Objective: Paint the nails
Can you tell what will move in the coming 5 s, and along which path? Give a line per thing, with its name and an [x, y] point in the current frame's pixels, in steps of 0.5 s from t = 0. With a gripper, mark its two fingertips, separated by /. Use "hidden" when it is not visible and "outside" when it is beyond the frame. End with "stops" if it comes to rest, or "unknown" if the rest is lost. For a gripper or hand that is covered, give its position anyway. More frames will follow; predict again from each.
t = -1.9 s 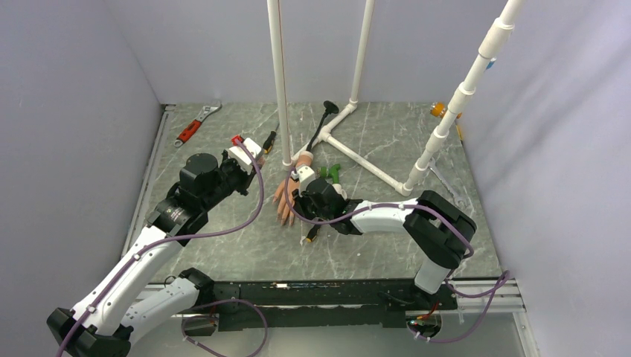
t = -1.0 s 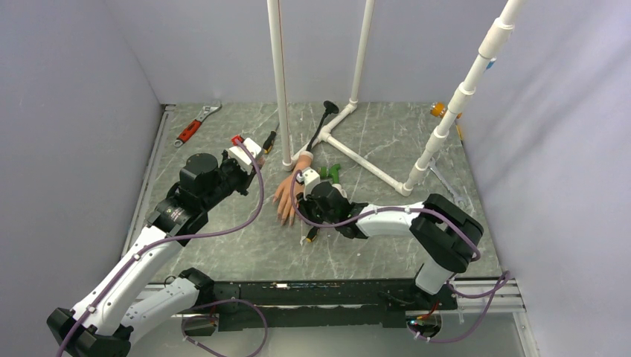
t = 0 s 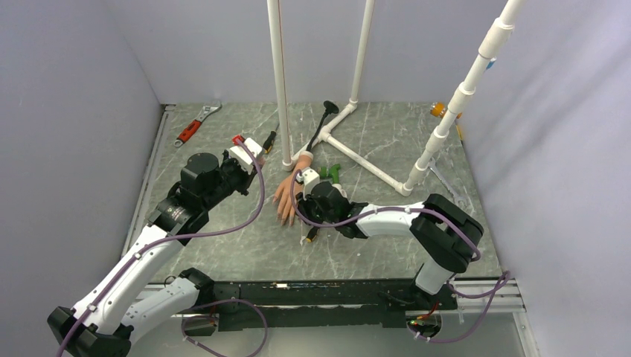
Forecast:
pink nail polish bottle: [261, 160] [267, 165] [273, 171] [290, 186] [292, 192] [293, 195] stops
robot's left gripper: [257, 163]/[260, 165] [257, 163]/[260, 165] [268, 169]/[270, 171] [288, 188]/[289, 191] [290, 194]/[291, 197] stops
robot's right gripper: [297, 211]/[300, 209] [299, 207]/[302, 204] [311, 183]/[314, 181] [321, 182]/[324, 179] [309, 183]/[312, 179] [303, 185]/[305, 181] [301, 185]/[304, 181] [300, 184]/[303, 180] [298, 184]/[301, 181] stops

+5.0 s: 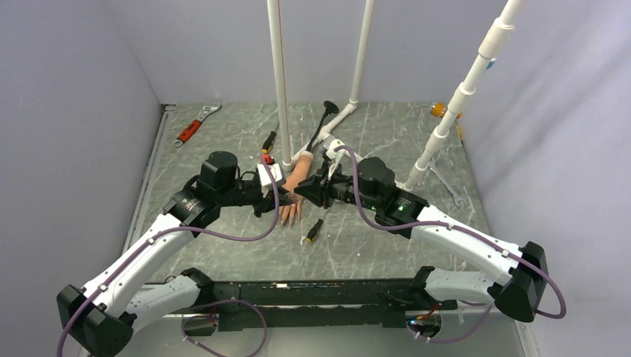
pink nail polish bottle: [293, 197] [291, 197] [290, 193] [288, 189] [287, 189] [284, 186] [283, 183] [284, 183] [286, 184] [288, 190] [290, 196]
robot's left gripper: [290, 198]/[291, 201] [291, 198]/[292, 201] [289, 196]/[290, 199] [285, 188]/[286, 191] [284, 190]/[285, 193] [283, 189]/[284, 192] [278, 182]/[280, 185] [276, 177]/[277, 179] [287, 188]/[288, 191] [293, 197]/[293, 201] [293, 199]/[293, 203]
robot's right gripper: [295, 188]/[298, 185] [292, 191]/[294, 187] [291, 189]/[294, 186] [293, 178]/[296, 176] [287, 181]/[290, 179] [285, 181]/[288, 179] [283, 173]/[287, 172] [283, 177]/[304, 170] [303, 193]/[316, 170] [301, 204]/[306, 175] [294, 202]/[296, 180]

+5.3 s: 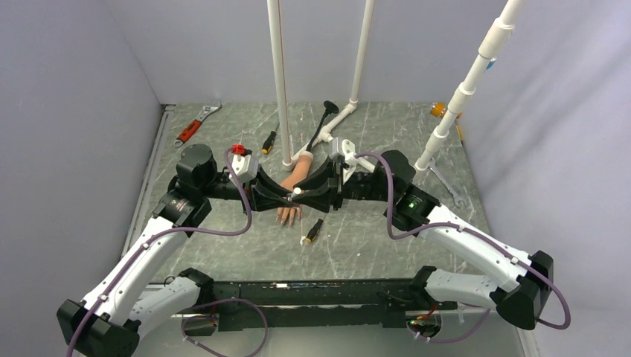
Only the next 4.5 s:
pink nail polish bottle: [292, 199] [290, 194] [284, 185] [278, 180] [277, 178] [282, 183] [286, 187] [290, 192] stops
robot's left gripper: [293, 199]/[292, 203] [292, 195]/[292, 198] [285, 183]/[286, 186] [278, 178]/[280, 180] [278, 178]/[279, 180] [272, 169]/[274, 171] [276, 172]/[278, 175] [289, 191]/[289, 194] [291, 195]/[291, 198] [292, 196]/[292, 199]
robot's right gripper: [292, 197]/[293, 187] [291, 190]/[291, 188] [287, 177]/[288, 174] [280, 170]/[282, 169] [279, 171]/[282, 170] [267, 186]/[291, 175] [284, 221]/[298, 197] [301, 212]/[307, 185] [297, 201]/[301, 179] [292, 192]/[294, 179]

